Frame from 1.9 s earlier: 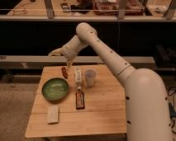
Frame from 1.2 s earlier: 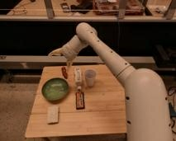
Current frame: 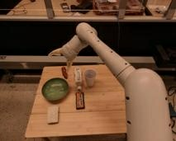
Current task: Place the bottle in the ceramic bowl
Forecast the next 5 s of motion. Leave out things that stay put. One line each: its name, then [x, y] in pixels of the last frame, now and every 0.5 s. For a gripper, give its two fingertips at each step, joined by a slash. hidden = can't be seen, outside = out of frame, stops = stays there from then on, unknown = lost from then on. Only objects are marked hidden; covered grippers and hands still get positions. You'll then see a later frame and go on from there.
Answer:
robot's right gripper: [66, 71]/[50, 57] [66, 70]/[50, 57] [77, 60]/[59, 55] [88, 48]/[69, 51] [88, 49]/[70, 51] [93, 55]/[76, 58] [91, 61]/[75, 63] [90, 64]/[74, 66] [87, 66]/[71, 68] [85, 68]/[70, 71] [85, 70]/[71, 73]

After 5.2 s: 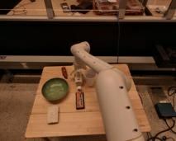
clear plastic bottle with white cap: [79, 78] [77, 77] [75, 76] [73, 74] [67, 72] [63, 75] [61, 80] [58, 82] [58, 84] [58, 86] [56, 88]
robot's right gripper: [86, 71]/[71, 74] [85, 73]/[71, 77] [81, 76]/[75, 78] [74, 72]/[69, 73] [67, 67]/[62, 68] [61, 73]/[56, 75] [60, 78]/[55, 81] [56, 80]/[51, 83] [57, 82]/[51, 86] [60, 81]/[48, 88] [60, 82]/[48, 88]

